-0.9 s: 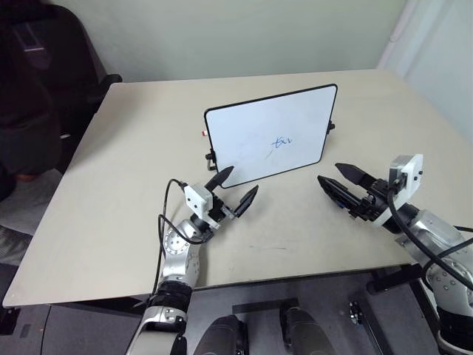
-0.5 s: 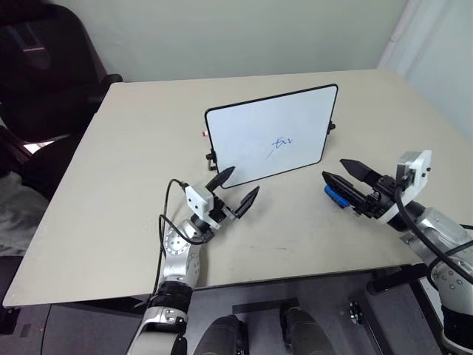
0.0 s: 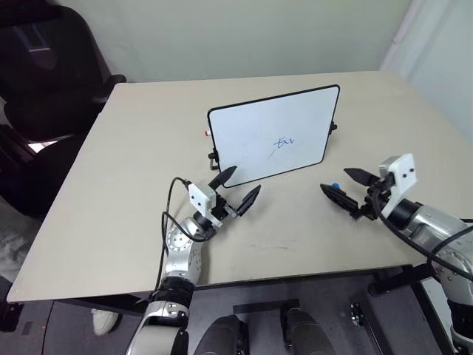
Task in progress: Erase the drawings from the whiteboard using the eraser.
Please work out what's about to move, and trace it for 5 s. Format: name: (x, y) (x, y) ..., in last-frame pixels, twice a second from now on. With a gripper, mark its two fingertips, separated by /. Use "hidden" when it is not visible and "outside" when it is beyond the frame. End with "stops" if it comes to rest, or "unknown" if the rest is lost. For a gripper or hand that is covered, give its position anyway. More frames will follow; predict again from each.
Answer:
blue eraser: (338, 196) (338, 196) (338, 196) (336, 196) (304, 166) (277, 138) (283, 160) (285, 157) (291, 155) (288, 148) (284, 136)
left gripper: (237, 166)/(261, 185) (235, 165)/(259, 184) (232, 165)/(257, 183) (232, 166)/(258, 185) (231, 166)/(257, 186) (231, 166)/(256, 184) (228, 165)/(253, 184) (227, 165)/(252, 183) (225, 165)/(250, 183) stops
right gripper: (320, 184)/(344, 169) (321, 198)/(342, 187) (323, 200)/(343, 191) (328, 199)/(340, 194) (297, 172)/(307, 166) (271, 142)/(282, 138) (279, 165)/(288, 159) (282, 162)/(289, 155) (287, 159)/(294, 153) (285, 153)/(292, 146) (279, 141)/(288, 135)

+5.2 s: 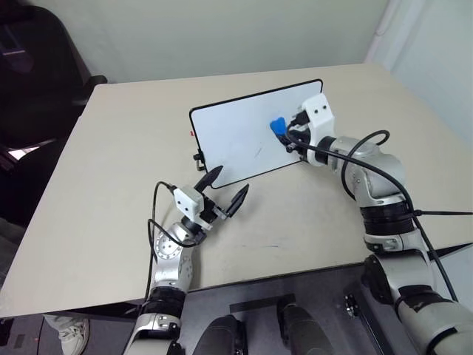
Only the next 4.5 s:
blue eraser: (282, 131) (270, 148) (264, 154) (261, 148) (259, 164) (266, 147) (268, 153) (271, 158) (313, 171) (353, 191)
right gripper: (276, 136)/(286, 130) (266, 153)/(275, 147) (260, 159)/(269, 152) (257, 153)/(266, 147) (256, 169)/(264, 162) (263, 152)/(271, 146) (265, 158)/(273, 151) (268, 163)/(275, 156) (309, 176)/(317, 169) (347, 195)/(356, 189)

